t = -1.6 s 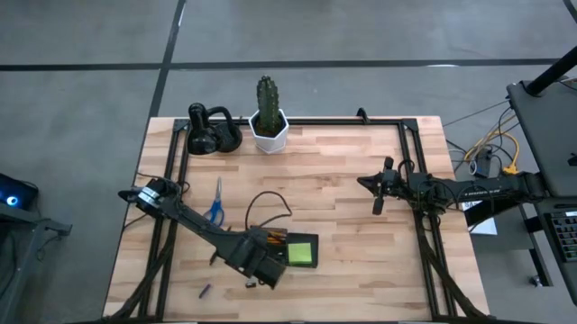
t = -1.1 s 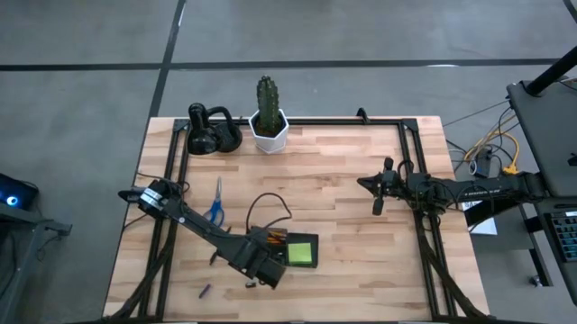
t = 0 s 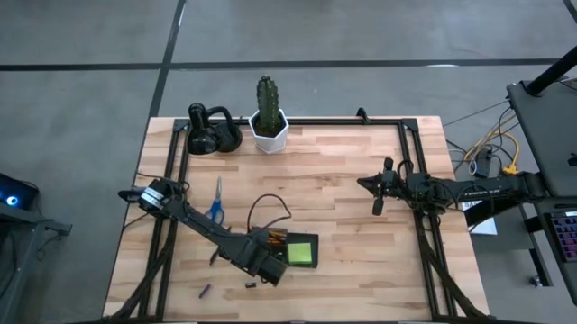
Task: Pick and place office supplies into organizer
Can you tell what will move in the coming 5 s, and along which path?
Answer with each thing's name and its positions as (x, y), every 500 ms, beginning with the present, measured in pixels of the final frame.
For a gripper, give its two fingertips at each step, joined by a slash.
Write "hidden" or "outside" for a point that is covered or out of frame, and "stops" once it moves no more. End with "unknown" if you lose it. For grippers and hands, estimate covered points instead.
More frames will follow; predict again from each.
robot's left gripper: (258, 259)/(258, 259) (258, 259)/(259, 260) (255, 264)/(259, 266) (260, 281)/(265, 283) (253, 292)/(257, 296) (249, 299)/(252, 304) (245, 292)/(247, 298) (251, 284)/(251, 290) stops

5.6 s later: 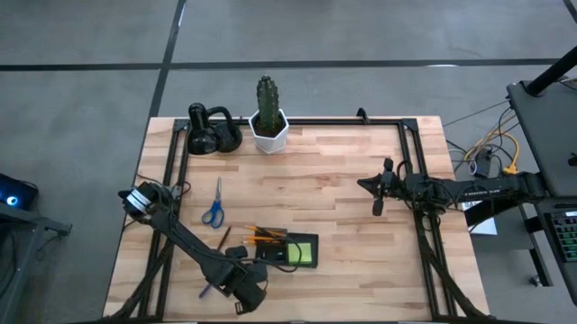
robot's left gripper: (250, 282)/(250, 287) (251, 287)/(251, 287) (257, 285)/(257, 285) (271, 275)/(271, 275) (270, 263)/(270, 263) (272, 257)/(272, 257) (272, 257)/(272, 257) (269, 257)/(269, 257) (272, 259)/(272, 259) (272, 258)/(274, 262) (269, 270)/(271, 275)

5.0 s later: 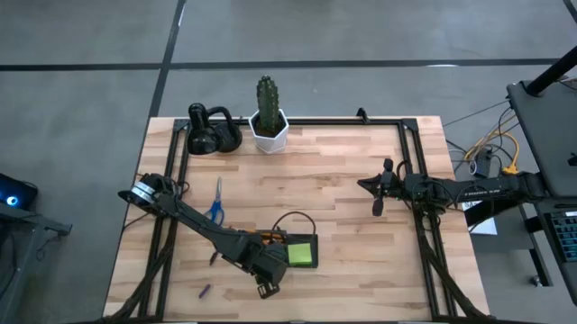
robot's left gripper: (269, 270)/(271, 275) (260, 264)/(262, 269) (263, 267)/(265, 272) (241, 288)/(244, 293) (207, 304)/(212, 307) (198, 298)/(203, 300) (203, 292)/(208, 295) (202, 292)/(207, 295) (205, 294)/(209, 297) stops

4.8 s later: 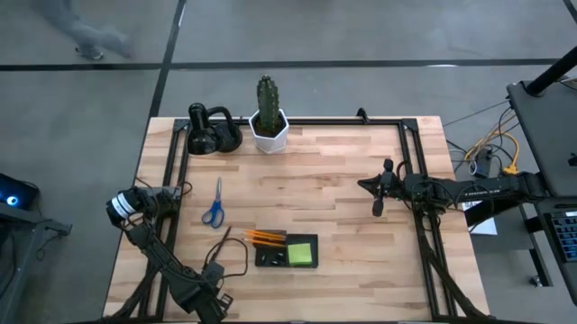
robot's left gripper: (208, 297)/(208, 297) (219, 297)/(219, 297) (243, 291)/(243, 291) (272, 263)/(272, 263) (274, 256)/(274, 256) (273, 254)/(273, 254) (273, 253)/(273, 255) (274, 255)/(274, 259) (282, 263)/(283, 268) (238, 280)/(241, 284) (218, 261)/(221, 263)

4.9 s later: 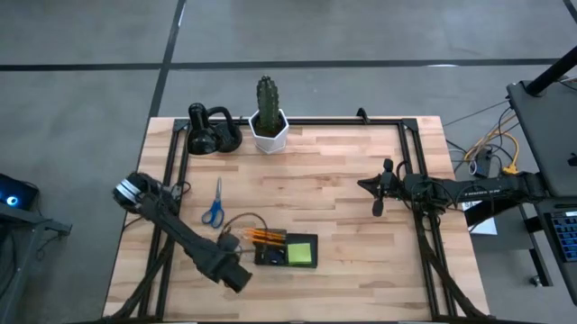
dark pen: (220, 246) (220, 246) (220, 246) (220, 246) (220, 246) (221, 246) (219, 248) (218, 255) (217, 266) (218, 275) (231, 273)
robot's left gripper: (217, 263)/(221, 266) (214, 250)/(217, 252) (214, 251)/(219, 253) (215, 247)/(224, 251) (215, 248)/(225, 252) (221, 251)/(222, 251) (219, 253)/(220, 253) (220, 259)/(220, 259) (226, 268)/(226, 269) (214, 279)/(214, 279) (228, 280)/(228, 280)

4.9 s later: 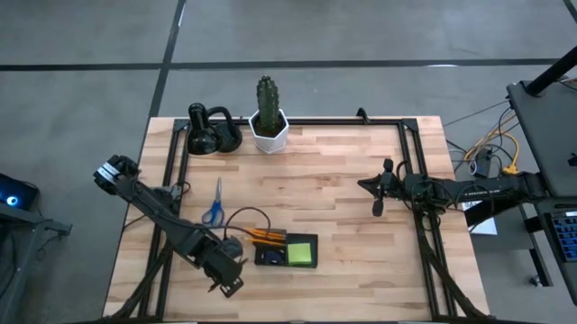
dark pen: (228, 275) (244, 265) (271, 237) (282, 224) (276, 226) (270, 226) (271, 229) (272, 237) (273, 239) stops
robot's left gripper: (226, 279)/(227, 279) (243, 267)/(244, 268) (266, 231)/(266, 232) (291, 215)/(291, 216) (287, 218)/(288, 219) (274, 213)/(274, 213) (282, 222)/(282, 222) (280, 233)/(280, 234) (280, 234)/(280, 234) (281, 239)/(281, 240) (281, 239)/(281, 240)

